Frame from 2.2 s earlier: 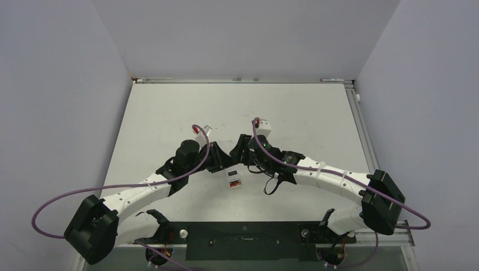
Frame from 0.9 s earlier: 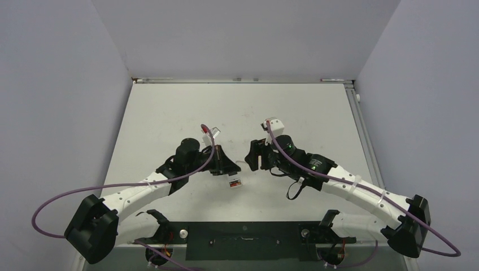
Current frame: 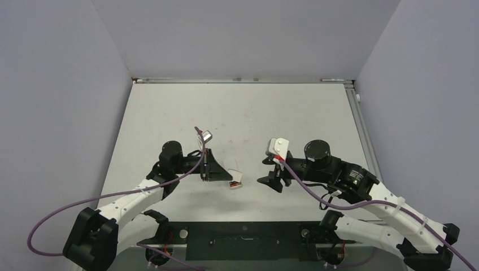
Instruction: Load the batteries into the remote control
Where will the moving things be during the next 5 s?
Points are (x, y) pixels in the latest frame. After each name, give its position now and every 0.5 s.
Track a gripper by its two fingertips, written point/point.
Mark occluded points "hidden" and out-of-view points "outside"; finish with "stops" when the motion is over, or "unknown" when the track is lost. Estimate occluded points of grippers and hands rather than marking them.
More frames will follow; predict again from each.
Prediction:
white battery cover: (236, 176) (234, 178) (233, 178) (232, 179) (230, 180) (229, 182) (232, 180) (237, 176) hidden (248, 171) (240, 187)
robot's left gripper: (232, 177)/(233, 176) (231, 179)/(231, 179) (230, 178)/(230, 178) (229, 181)/(229, 180) (228, 182)/(228, 181) (227, 184)/(227, 183) (228, 188)/(227, 184) (227, 183)/(227, 179) (223, 175)/(226, 175) (220, 170)/(225, 174) (228, 177)/(232, 183)
robot's right gripper: (257, 179)/(261, 162) (250, 197)/(246, 180) (241, 197)/(237, 189) (237, 190)/(234, 184) (233, 185)/(230, 180) (232, 181)/(231, 179) (235, 180)/(234, 178) (247, 169)/(247, 166) (252, 165)/(253, 162) (251, 172)/(252, 170) (243, 190)/(243, 188)

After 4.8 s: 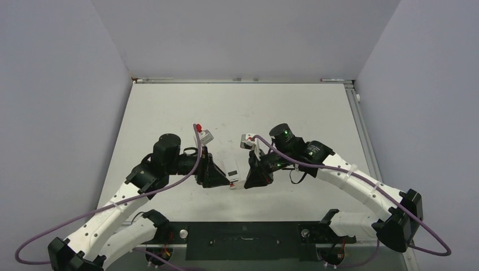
white battery cover: (242, 185) (236, 191) (235, 192) (234, 192) (234, 192) (234, 192) (237, 190) (233, 178) (230, 175) stops
robot's left gripper: (226, 175)/(230, 181) (230, 180)/(233, 186) (232, 185)/(233, 190) (233, 187)/(234, 190) (234, 188)/(234, 189) (234, 189)/(235, 189) (235, 188)/(236, 188) (230, 175)/(230, 175) (228, 173)/(228, 173) stops
robot's right gripper: (244, 186)/(245, 184) (239, 191)/(239, 190) (237, 191)/(237, 189) (237, 191)/(237, 189) (237, 192)/(237, 190) (237, 190)/(237, 185) (246, 182)/(248, 173) (243, 196)/(245, 182) (235, 189)/(241, 173) (233, 187)/(239, 171) (229, 185)/(236, 169)

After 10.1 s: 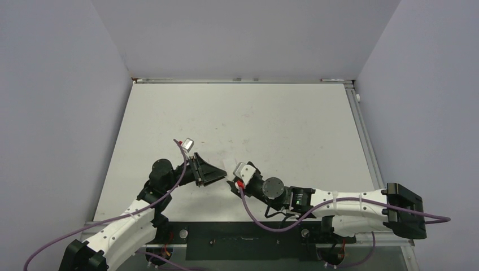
white battery cover: (230, 176) (233, 177) (246, 178) (250, 179) (251, 180) (251, 180) (251, 180) hidden hidden hidden hidden
robot's left gripper: (225, 174)/(226, 172) (224, 162)/(229, 159) (238, 155)/(243, 154) (243, 147)/(248, 147) (239, 158)/(240, 158) (234, 160)/(235, 160) (233, 163)/(234, 163) (229, 162)/(233, 163) (218, 157)/(227, 157) (198, 149)/(208, 148) (193, 151)/(204, 152)
robot's right gripper: (228, 180)/(235, 167) (235, 181)/(243, 170) (244, 185)/(254, 175) (248, 187)/(258, 177) (248, 186)/(258, 177) (248, 187)/(258, 177) (249, 189)/(258, 179) (252, 181)/(260, 171) (253, 181)/(259, 170) (252, 184)/(256, 172) (250, 187)/(253, 175)

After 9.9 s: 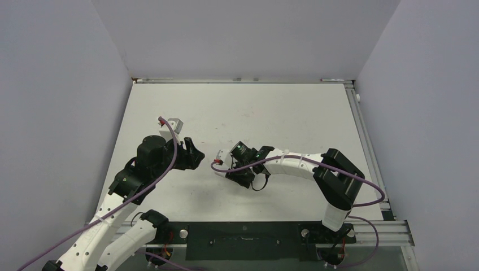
robot's left gripper: (191, 152)/(203, 154) (191, 152)/(203, 154) (191, 152)/(203, 154) (191, 152)/(203, 154) (191, 153)/(204, 155) (192, 154)/(205, 155) (200, 160)/(212, 159) (208, 160)/(219, 157) (212, 162)/(221, 160) (217, 164)/(224, 163) (218, 170)/(224, 169)
robot's right gripper: (241, 184)/(245, 173) (241, 184)/(245, 173) (241, 184)/(245, 173) (239, 187)/(245, 170) (237, 183)/(245, 166) (239, 176)/(252, 159) (247, 167)/(267, 157) (250, 172)/(269, 163) (250, 175)/(269, 167) (250, 177)/(267, 171) (250, 179)/(266, 174)

